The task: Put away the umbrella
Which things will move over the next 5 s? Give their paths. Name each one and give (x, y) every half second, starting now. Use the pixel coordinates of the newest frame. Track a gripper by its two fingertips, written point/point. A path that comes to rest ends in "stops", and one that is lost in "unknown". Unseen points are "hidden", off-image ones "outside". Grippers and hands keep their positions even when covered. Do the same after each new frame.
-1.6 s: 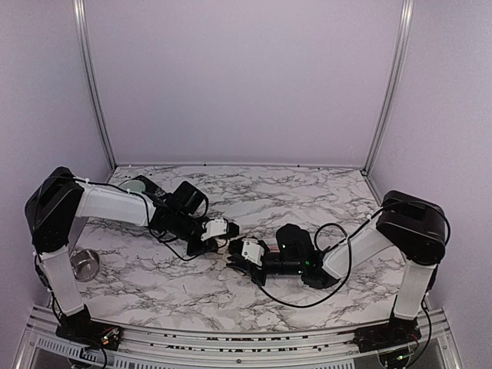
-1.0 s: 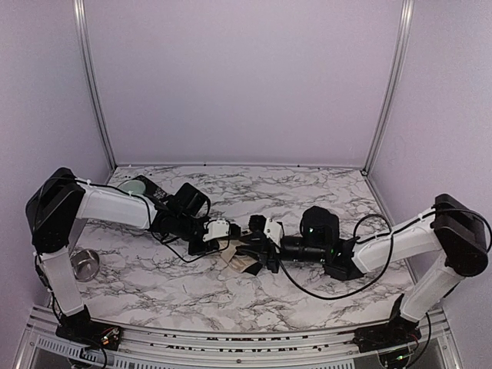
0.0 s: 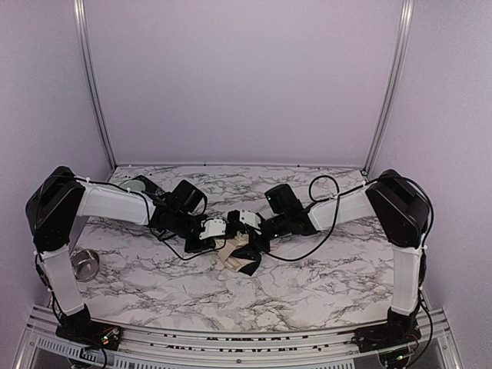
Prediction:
beige and black folding umbrella: (239, 254) (239, 253) (238, 253) (235, 249) (234, 241) (238, 209) (238, 159) (239, 135) (237, 139) (237, 138) (260, 128)
robot's left gripper: (218, 245)/(218, 247) (218, 245)/(218, 247) (218, 245)/(218, 247) (217, 242)/(216, 246) (202, 217)/(206, 248) (178, 168)/(201, 192) (203, 187)/(212, 208) (222, 195)/(230, 225) (232, 187)/(240, 215) (240, 205)/(240, 205) (219, 205)/(219, 205)
robot's right gripper: (234, 257)/(235, 232) (252, 266)/(254, 241) (238, 260)/(240, 236) (234, 257)/(235, 244) (240, 254)/(243, 240) (244, 219)/(249, 204) (242, 170)/(248, 152) (243, 151)/(247, 131) (242, 155)/(245, 135) (243, 154)/(246, 134) (276, 124)/(283, 110)

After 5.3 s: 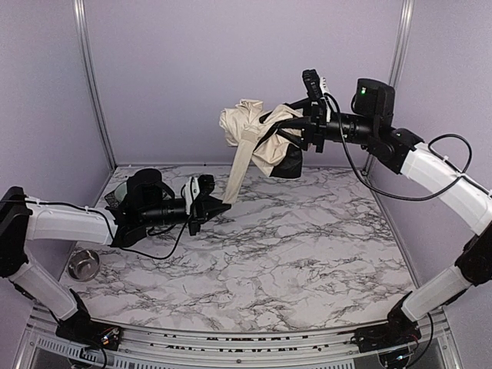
beige and black folding umbrella: (261, 138) (259, 225) (260, 225) (259, 232) (258, 233) (257, 232) (257, 230) (251, 227) (248, 227) (247, 227) (241, 229)
robot's left gripper: (229, 205)/(229, 205) (214, 243)/(214, 243) (212, 254)/(212, 254) (211, 259)/(211, 259) (211, 259)/(211, 259) (211, 259)/(211, 259) (211, 259)/(211, 259) (210, 259)/(210, 259) (210, 261)/(210, 261) stops
robot's right gripper: (272, 126)/(276, 113) (265, 218)/(274, 214) (265, 220)/(274, 216) (270, 229)/(287, 215) (258, 226)/(275, 205) (253, 237)/(271, 212) (256, 261)/(266, 231) (256, 235)/(270, 209) (252, 226)/(259, 200) (251, 193)/(257, 172) (248, 237)/(253, 218)

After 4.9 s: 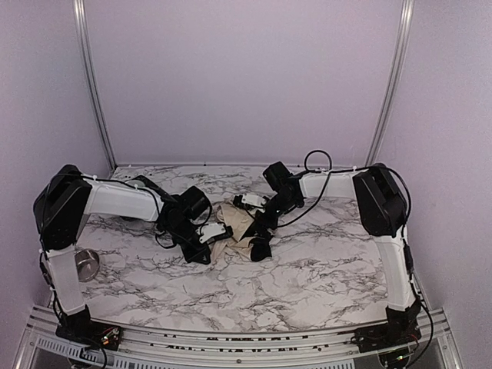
beige and black folding umbrella: (241, 230) (241, 222) (246, 198) (247, 170) (257, 154) (264, 155) (243, 199) (222, 240) (216, 258) (213, 266) (212, 266)
robot's left gripper: (209, 263)/(209, 263) (212, 271)/(212, 271) (218, 264)/(218, 264) (221, 234)/(221, 234) (217, 222)/(217, 222) (218, 228)/(218, 228) (227, 195)/(227, 195) (235, 209)/(235, 209) (225, 228)/(225, 228) (214, 206)/(219, 218) (186, 180)/(192, 188)
robot's right gripper: (249, 238)/(253, 218) (244, 218)/(245, 217) (256, 210)/(258, 209) (259, 161)/(259, 160) (265, 164)/(264, 160) (279, 151)/(279, 147) (260, 209)/(257, 203) (239, 269)/(239, 263) (229, 279)/(229, 274) (221, 275)/(222, 271) (221, 277)/(222, 272)

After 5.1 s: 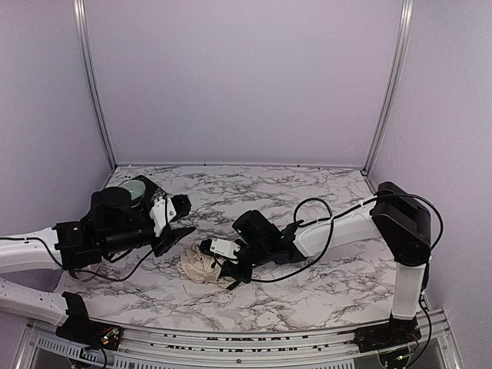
beige and black folding umbrella: (212, 266) (214, 275) (214, 275) (223, 280) (235, 284) stops
robot's left gripper: (188, 212)/(195, 227) (202, 250)/(201, 284) (204, 265)/(200, 286) (209, 274)/(208, 278) (218, 278)/(217, 283) (219, 280)/(217, 285) (214, 279)/(213, 283) stops
robot's right gripper: (221, 278)/(222, 273) (223, 283)/(224, 278) (223, 281)/(223, 277) (233, 288)/(237, 274) (255, 252)/(261, 237) (260, 256)/(269, 254) (240, 248)/(248, 251) (232, 258)/(237, 261) (237, 263)/(237, 263) (251, 231)/(255, 234) (255, 253)/(263, 261)

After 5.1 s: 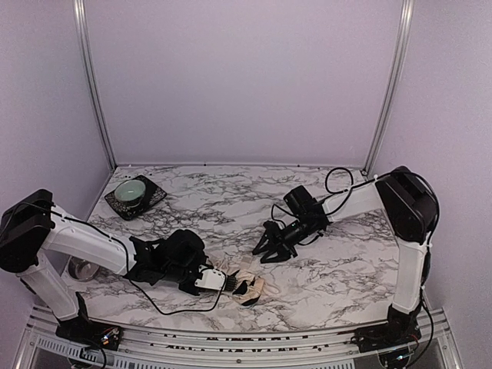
beige and black folding umbrella: (233, 284) (231, 284) (231, 283) (232, 281) (233, 273) (237, 262) (243, 250) (246, 255) (245, 270) (244, 278) (243, 280)
robot's left gripper: (214, 279)/(213, 283) (213, 279)/(211, 284) (212, 279)/(211, 283) (212, 278)/(211, 283) (215, 270)/(214, 274) (217, 259)/(217, 264) (224, 256)/(225, 259) (233, 264)/(234, 266) (232, 278)/(233, 280) (232, 282)/(233, 282) (230, 285)/(231, 285)
robot's right gripper: (253, 253)/(261, 261) (248, 255)/(255, 264) (245, 252)/(250, 261) (239, 255)/(239, 255) (231, 230)/(231, 230) (231, 212)/(231, 212) (246, 208)/(246, 208) (253, 227)/(253, 227) (238, 266)/(238, 266) (240, 285)/(240, 284) (239, 296)/(239, 296)

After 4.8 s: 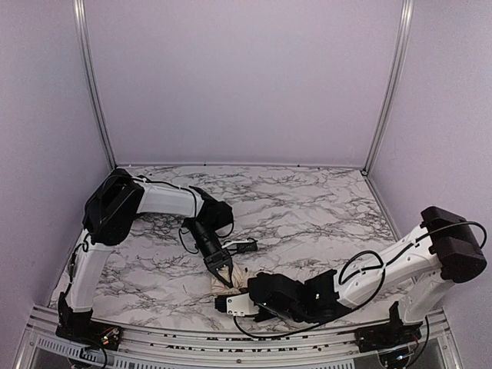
beige and black folding umbrella: (243, 281) (243, 278) (242, 270) (242, 268) (243, 268) (245, 268) (249, 270) (252, 275) stops
robot's left gripper: (230, 285)/(231, 285) (229, 285)/(230, 285) (226, 273)/(227, 273) (228, 273)/(229, 274) (228, 273)/(229, 274) (228, 271)/(229, 273) (226, 246)/(232, 260) (204, 208)/(220, 223) (181, 218)/(202, 230) (130, 203)/(157, 206) (91, 208)/(118, 203)
robot's right gripper: (240, 295)/(240, 295) (239, 297)/(239, 297) (239, 311)/(239, 308) (244, 303)/(243, 277) (242, 281)/(241, 258) (245, 275)/(244, 258) (247, 274)/(249, 259) (249, 278)/(258, 242) (305, 207)/(329, 196) (355, 201)/(379, 208) (358, 211)/(382, 218)

